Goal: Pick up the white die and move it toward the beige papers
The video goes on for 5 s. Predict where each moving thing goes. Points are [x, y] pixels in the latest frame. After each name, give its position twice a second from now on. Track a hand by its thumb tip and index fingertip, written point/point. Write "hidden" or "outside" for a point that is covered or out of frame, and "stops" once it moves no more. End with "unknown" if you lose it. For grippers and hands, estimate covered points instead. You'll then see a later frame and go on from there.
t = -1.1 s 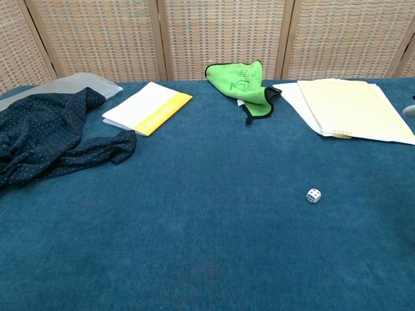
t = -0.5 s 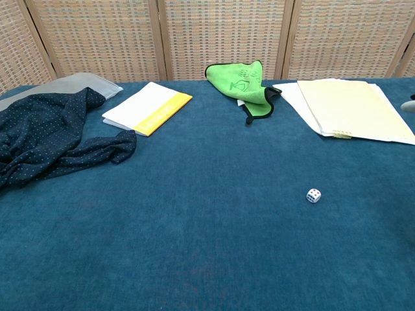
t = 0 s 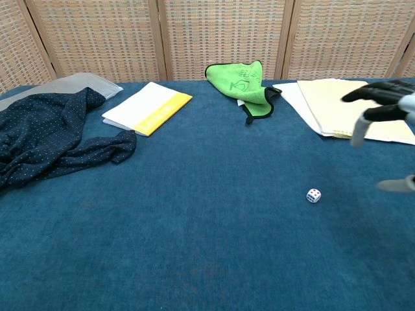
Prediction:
white die: [314, 196] [314, 196] [314, 196] [314, 196] [314, 196] [313, 195] [310, 194] [309, 180] [312, 148] [326, 134] [363, 183]
five-fingered robot hand: [379, 186]/[355, 144] [320, 200]/[305, 174] [313, 198]/[298, 176] [321, 200]/[308, 179] [325, 206]/[311, 184] [319, 204]/[310, 186] [314, 199]/[311, 187] [313, 185]/[311, 174] [315, 153]/[314, 141] [324, 129]/[316, 114] [344, 144]/[316, 106]

